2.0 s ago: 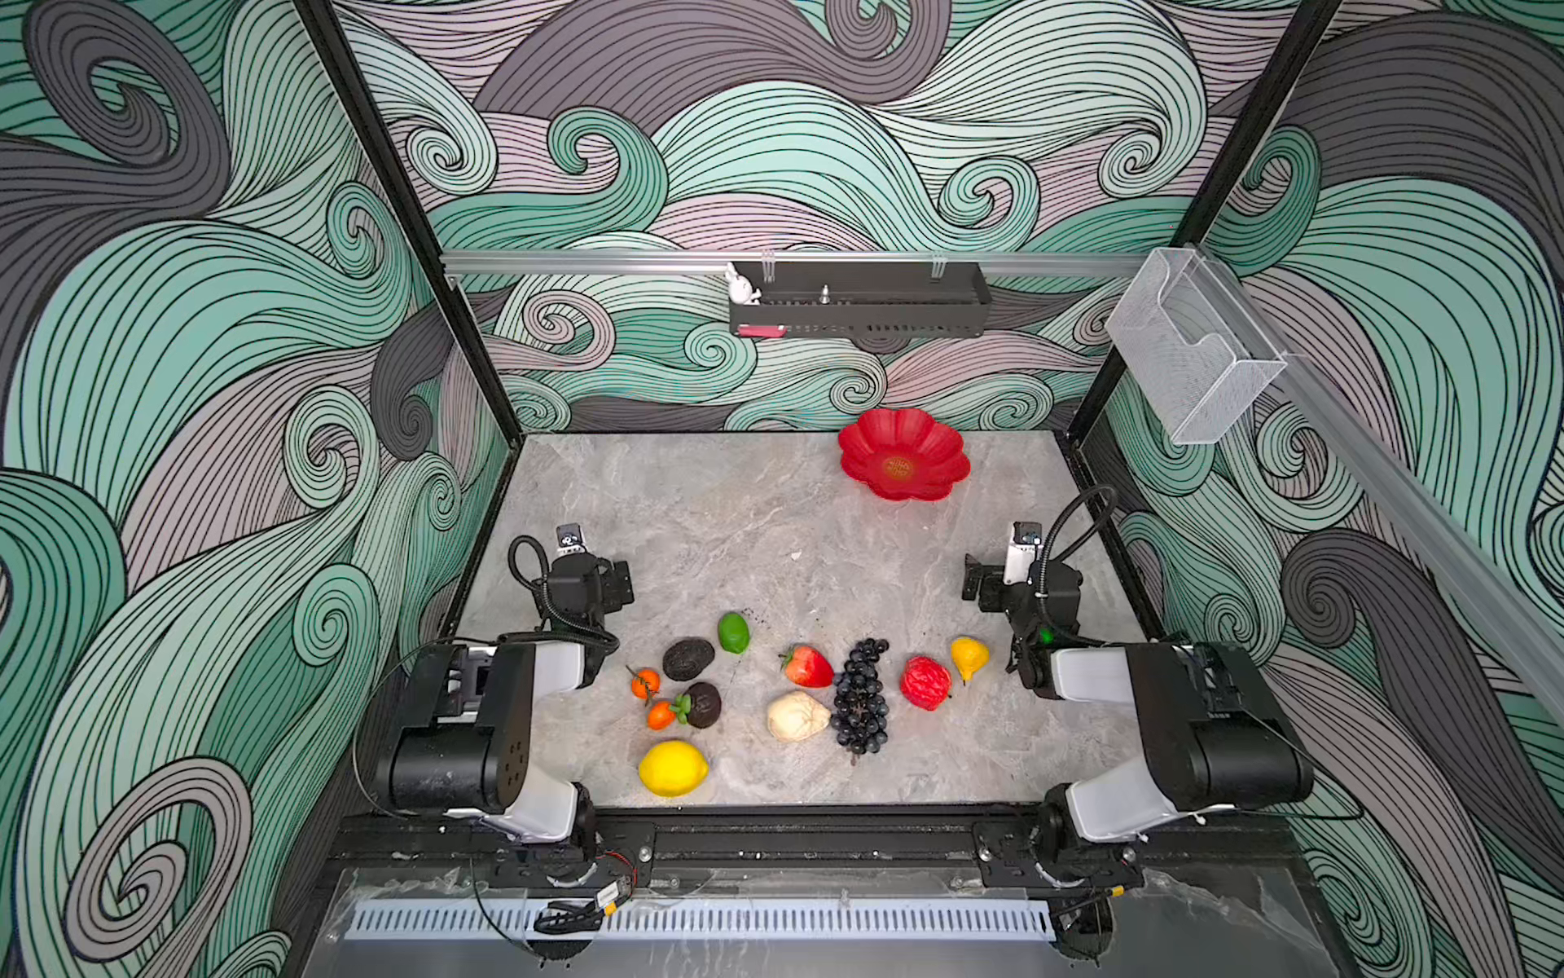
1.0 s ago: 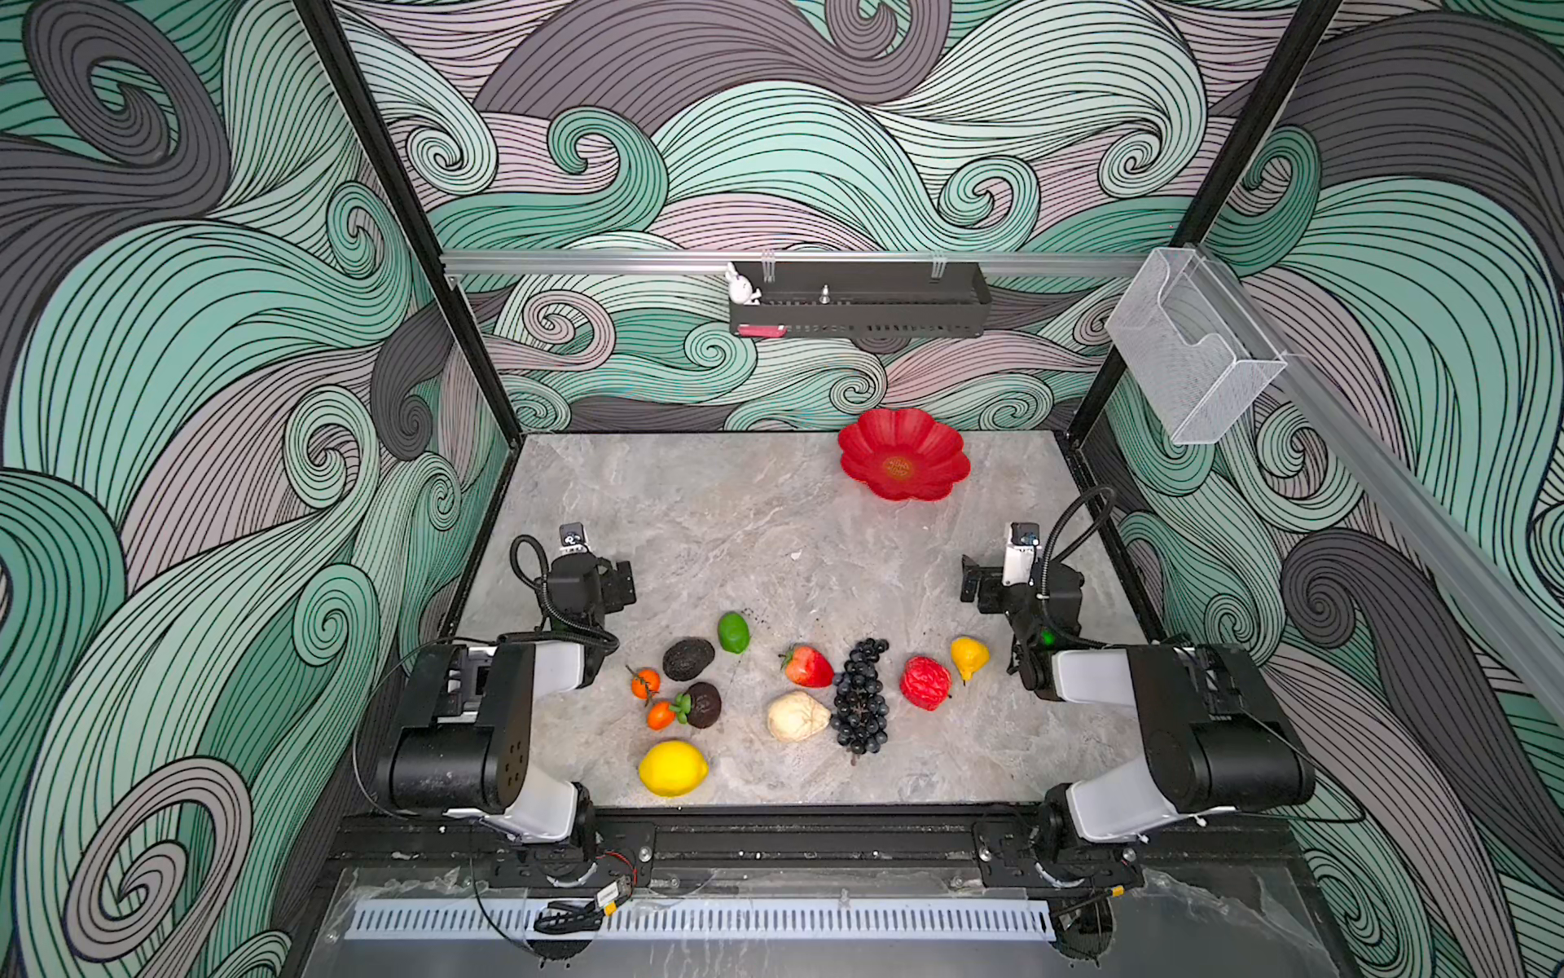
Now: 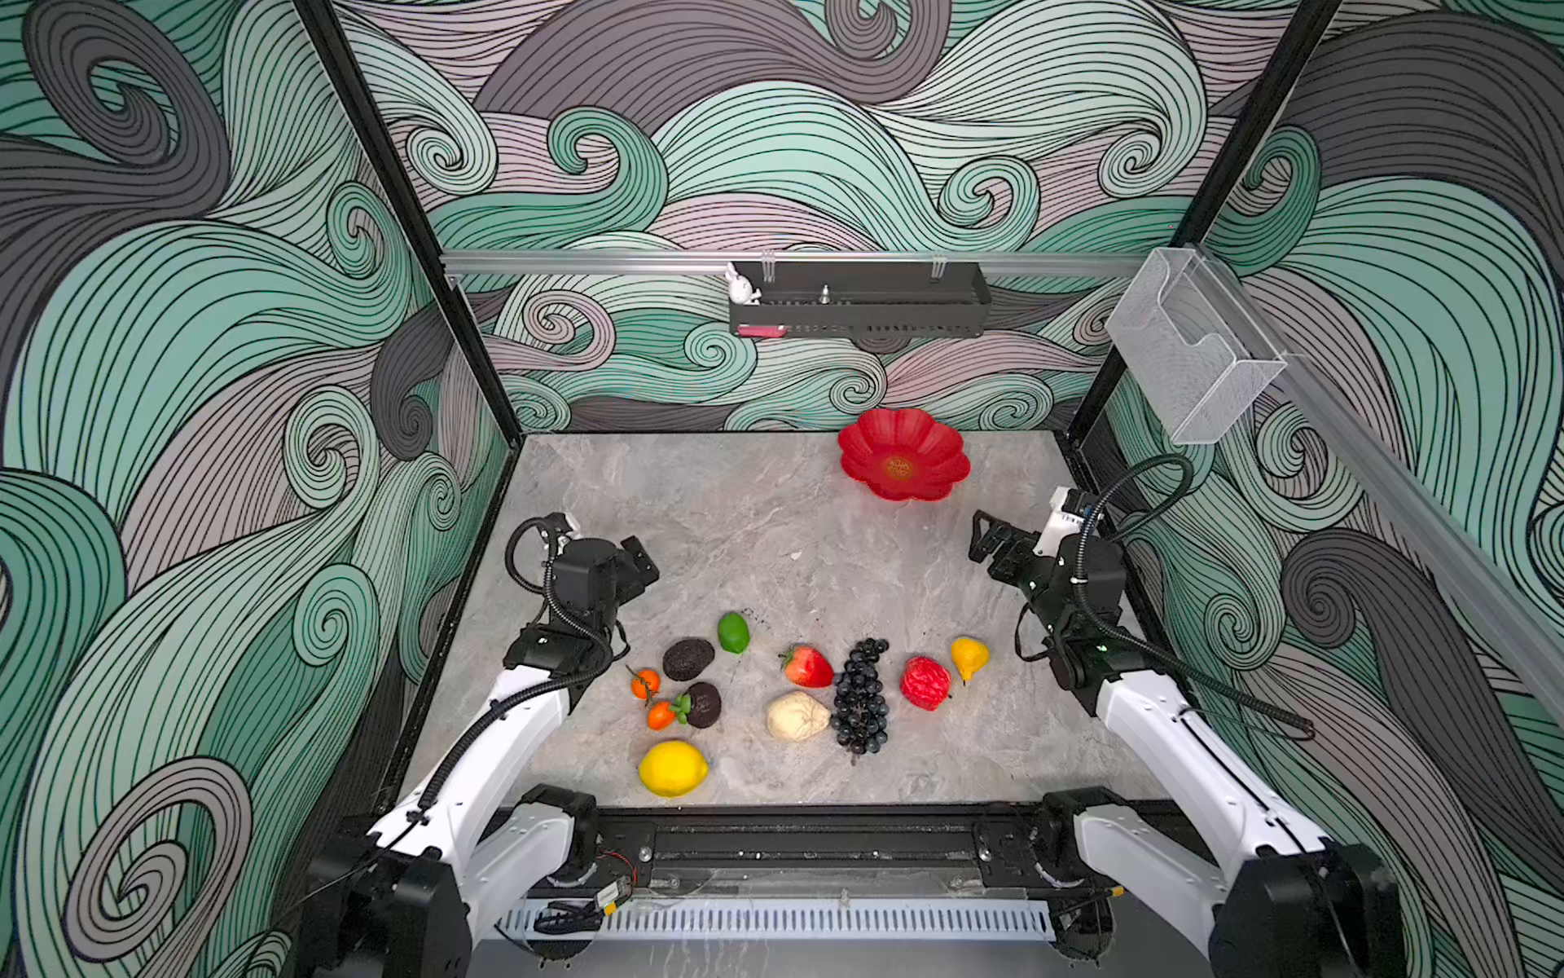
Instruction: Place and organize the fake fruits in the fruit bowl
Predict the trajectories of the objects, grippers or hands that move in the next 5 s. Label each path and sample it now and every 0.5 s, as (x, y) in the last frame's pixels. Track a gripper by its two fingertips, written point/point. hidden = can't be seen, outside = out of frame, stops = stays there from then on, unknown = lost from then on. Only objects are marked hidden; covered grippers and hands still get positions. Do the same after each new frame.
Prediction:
red flower-shaped bowl: (904, 455) (904, 455) (904, 455) (901, 457) (882, 477) (843, 527) (811, 568) stops
robot's left gripper: (580, 575)/(635, 543) (615, 596)/(669, 572) (626, 604)/(682, 586) (623, 601)/(680, 583) (617, 600)/(673, 582) (614, 595)/(671, 577) (611, 597)/(669, 578) (612, 602)/(670, 582) (671, 628)/(727, 615) (769, 682)/(824, 716) (771, 692)/(815, 741)
robot's right gripper: (975, 514)/(1028, 534) (944, 500)/(987, 530) (933, 477)/(960, 501) (937, 492)/(946, 500) (924, 508)/(926, 510) (879, 558)/(881, 559) (869, 589)/(871, 590) (866, 573)/(894, 584) (919, 626)/(956, 635) (930, 653)/(966, 668) (930, 650)/(966, 667)

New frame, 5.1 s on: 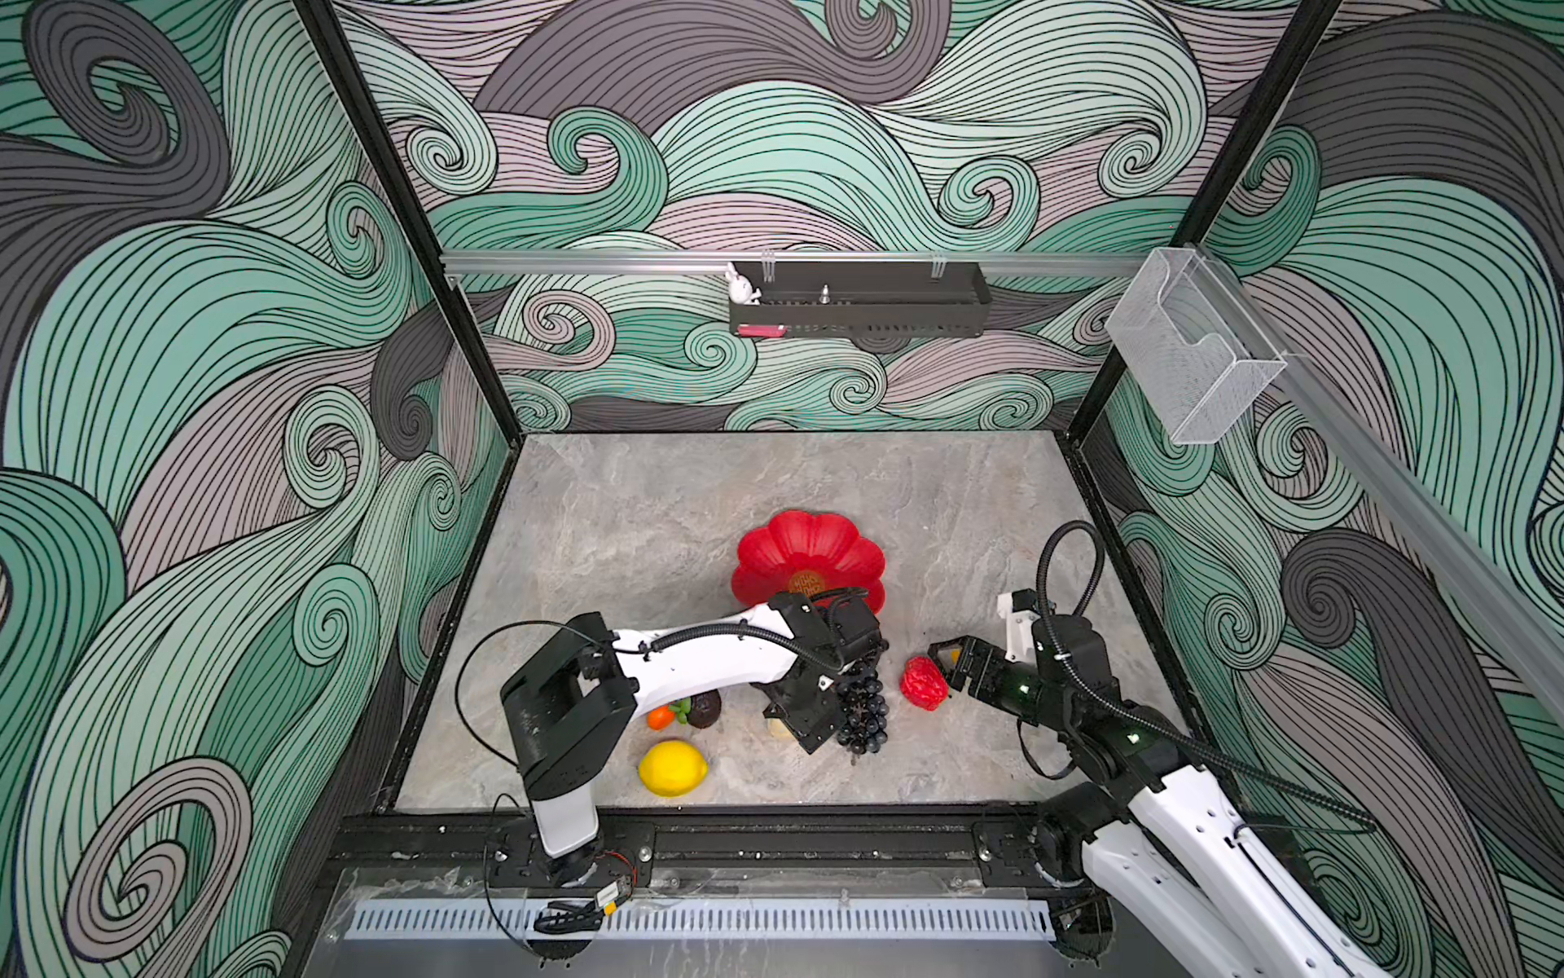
cream-colored pear: (797, 716) (797, 716) (789, 716) (802, 658) (845, 650) (868, 660) (866, 649) (863, 625) (827, 588) (810, 577) (811, 577)
robot's left gripper: (773, 692)/(814, 740) (772, 703)/(802, 744) (766, 710)/(791, 744) (768, 657)/(799, 689) (823, 644)/(851, 676) (852, 653)/(876, 688) (852, 655)/(876, 691) (741, 625)/(791, 663) (645, 633)/(706, 653) stops
robot's right gripper: (930, 650)/(967, 667) (929, 650)/(966, 667) (928, 651)/(966, 667) (926, 629)/(960, 643) (884, 649)/(917, 647) (856, 666)/(890, 659) (854, 665)/(878, 660) (855, 629)/(884, 620) (809, 585)/(837, 577) (796, 577)/(821, 570) (792, 573)/(818, 567)

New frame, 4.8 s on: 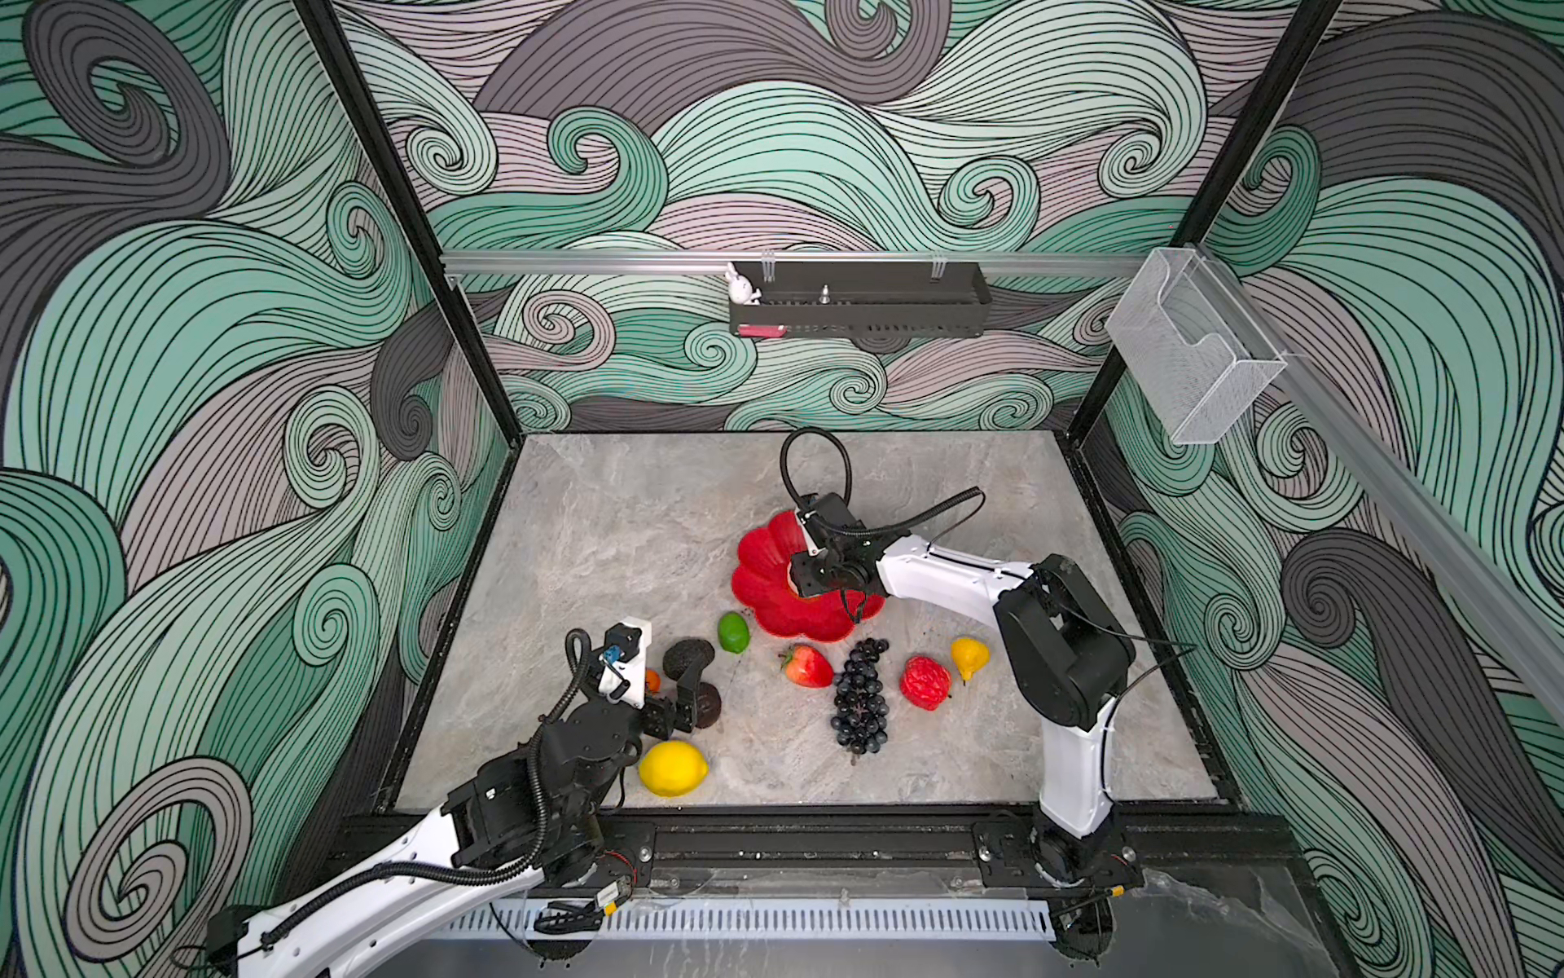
red apple: (924, 682) (924, 682) (924, 682) (924, 682) (924, 682) (924, 682) (924, 682) (924, 682) (922, 678) (851, 629) (817, 622)
robot's left gripper: (638, 637)/(704, 657) (637, 637)/(704, 657) (639, 637)/(706, 657) (640, 636)/(707, 657) (642, 637)/(709, 658) (643, 637)/(710, 658) (645, 636)/(712, 658) (648, 635)/(714, 658) (654, 636)/(719, 660) (700, 600)/(761, 605) (744, 623)/(798, 624)
robot's right gripper: (794, 574)/(820, 568) (789, 574)/(821, 567) (788, 579)/(826, 570) (784, 579)/(827, 568) (791, 571)/(838, 559) (877, 629)/(931, 624) (912, 667)/(969, 677) (903, 672)/(951, 681) (906, 671)/(946, 676) (839, 635)/(872, 617) (783, 643)/(809, 610)

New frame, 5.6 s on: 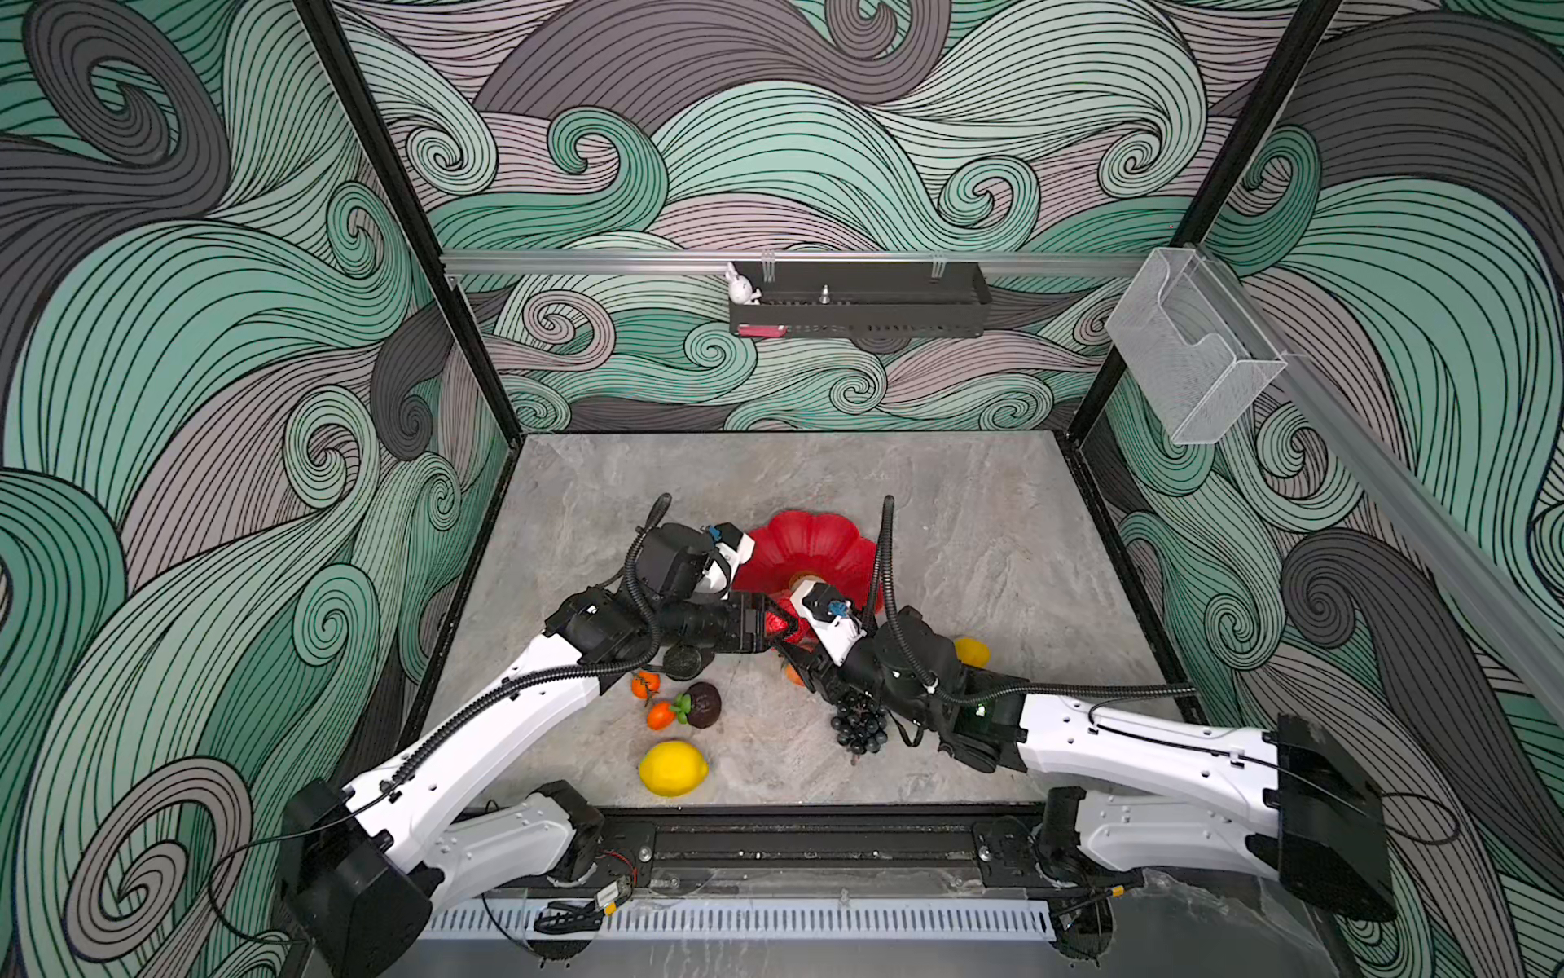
red apple: (779, 616) (775, 609) (794, 621) (813, 631) (824, 631) (839, 608) hidden hidden hidden hidden hidden
robot's left gripper: (761, 628)/(794, 626) (753, 617)/(784, 619) (782, 617)/(809, 641) (801, 623)/(825, 658) (807, 624)/(830, 662) (741, 599)/(793, 641) (658, 616)/(721, 634) stops
robot's right gripper: (771, 638)/(798, 604) (792, 642)/(843, 594) (823, 628)/(872, 625) (810, 630)/(849, 634) (805, 633)/(833, 635) (816, 604)/(852, 598) (804, 561)/(840, 550) (787, 553)/(820, 540) (791, 563)/(823, 549) (795, 578)/(826, 563) (794, 581)/(829, 565)

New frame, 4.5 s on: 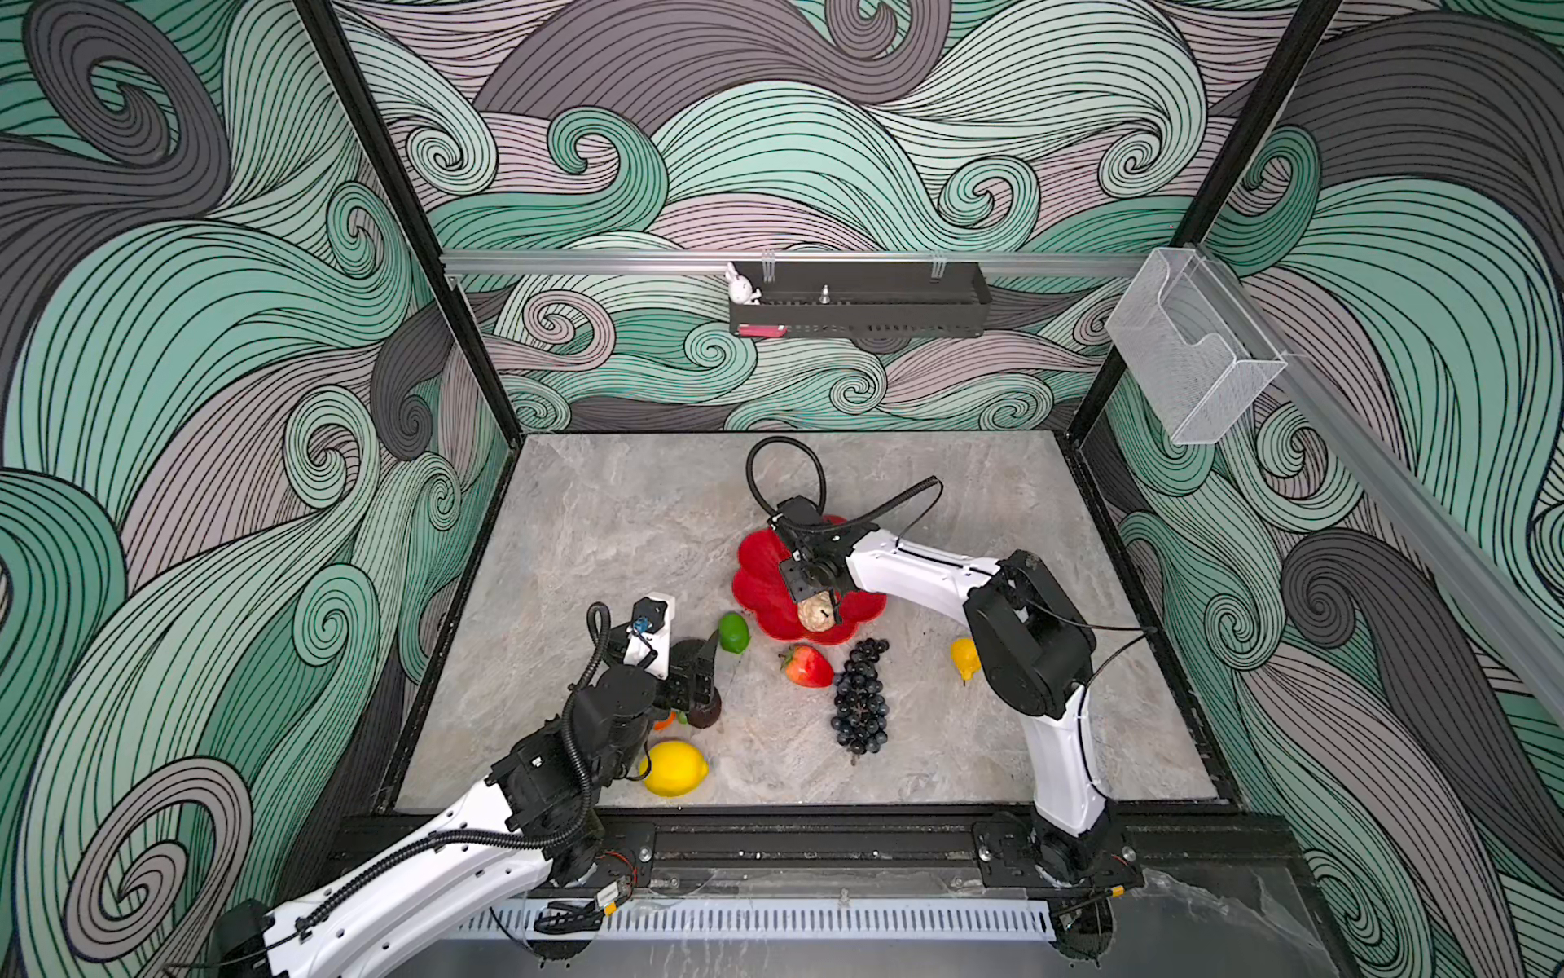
robot's left gripper: (653, 616)/(717, 634) (653, 616)/(717, 634) (653, 616)/(716, 633) (655, 618)/(718, 636) (683, 621)/(745, 635) (716, 665)/(773, 666) (665, 691)/(721, 680) (672, 693)/(719, 685) (673, 703)/(722, 700) (683, 701)/(722, 700) (709, 676)/(747, 680)
robot's right gripper: (795, 578)/(826, 563) (794, 581)/(829, 565) (790, 586)/(832, 565) (789, 574)/(841, 549) (847, 594)/(907, 573) (892, 655)/(949, 643) (884, 667)/(937, 657) (868, 678)/(919, 667) stops

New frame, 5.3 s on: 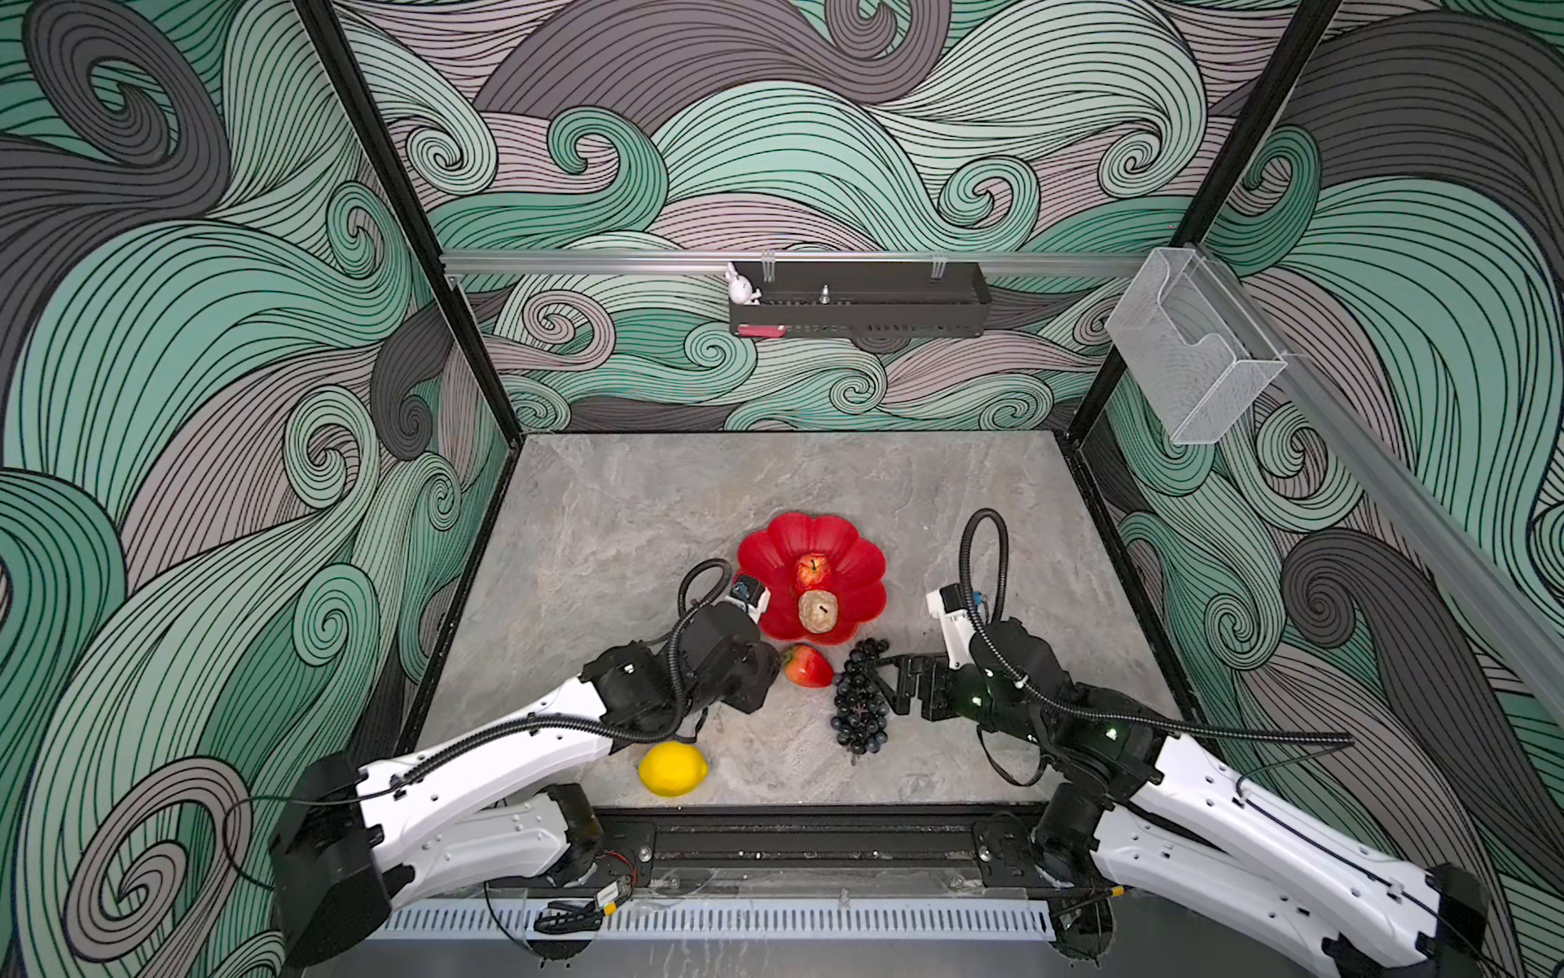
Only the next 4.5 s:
dark purple mangosteen: hidden (824, 650) (849, 658) (870, 662) (880, 645) (866, 636) (849, 637) (836, 638) (834, 638) (828, 623)
robot's left gripper: (742, 650)/(776, 665) (813, 616)/(839, 651) (852, 627)/(872, 669) (863, 632)/(882, 675) (837, 608)/(870, 663) (799, 585)/(835, 601) (814, 606)/(837, 613) (819, 610)/(834, 613) (824, 613)/(830, 614) (823, 601)/(827, 602)
robot's right gripper: (868, 667)/(917, 663) (861, 654)/(903, 654) (851, 657)/(887, 658) (848, 656)/(873, 657) (863, 640)/(892, 631) (847, 643)/(875, 623) (825, 650)/(852, 625) (821, 652)/(849, 626) (822, 651)/(850, 626) (816, 653)/(860, 618)

